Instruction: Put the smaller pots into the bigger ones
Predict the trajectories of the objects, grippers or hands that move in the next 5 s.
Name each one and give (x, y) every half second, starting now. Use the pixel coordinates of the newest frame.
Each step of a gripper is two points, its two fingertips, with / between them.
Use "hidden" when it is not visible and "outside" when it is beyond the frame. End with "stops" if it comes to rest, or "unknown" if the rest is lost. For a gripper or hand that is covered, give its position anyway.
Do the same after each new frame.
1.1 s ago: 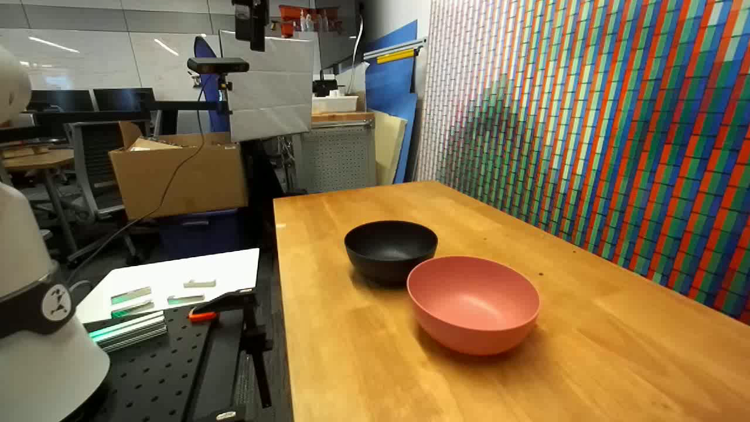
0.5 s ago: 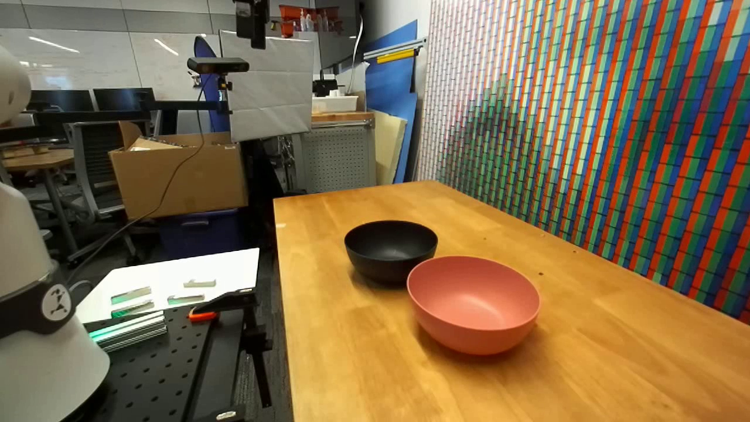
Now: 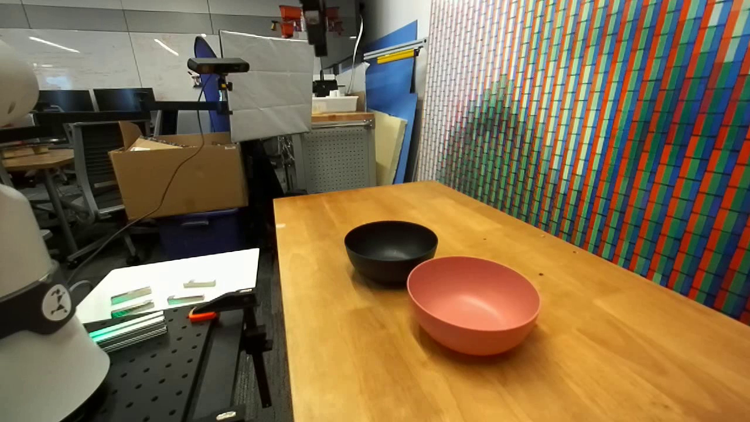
pink bowl: (473, 305) (473, 305) (473, 305) (473, 305) (473, 305) (473, 305) (473, 305) (471, 304) (434, 288) (427, 240) (408, 217)
gripper: (318, 43)/(323, 56) (429, 39)/(429, 57) (455, 127)/(457, 136) (456, 162)/(461, 167) (457, 217)/(472, 213) (448, 263)/(468, 255) (452, 279)/(471, 269) (455, 282)/(461, 279) (457, 276)/(458, 275) (445, 227)/(446, 226) (421, 182)/(422, 182)

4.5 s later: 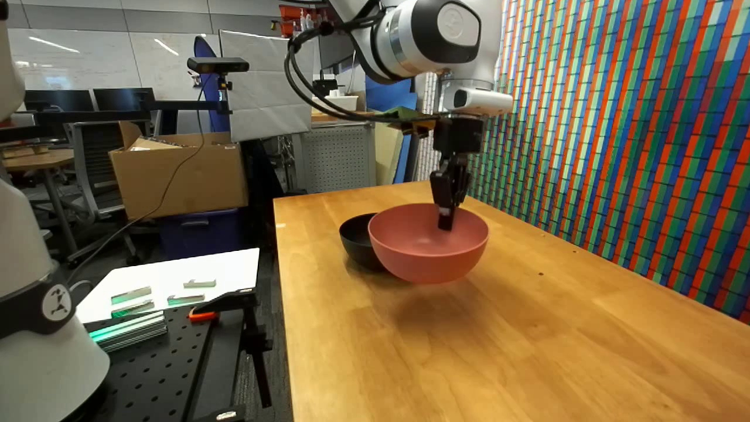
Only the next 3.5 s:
pink bowl: (428, 241) (410, 218) (392, 195) (391, 205) (382, 225) stops
gripper: (446, 231)/(448, 230) (423, 183)/(424, 183) (401, 181)/(402, 181) (402, 191)/(403, 191) (407, 194)/(411, 192) (411, 177)/(418, 177) (435, 121)/(436, 128) (469, 72)/(448, 87)

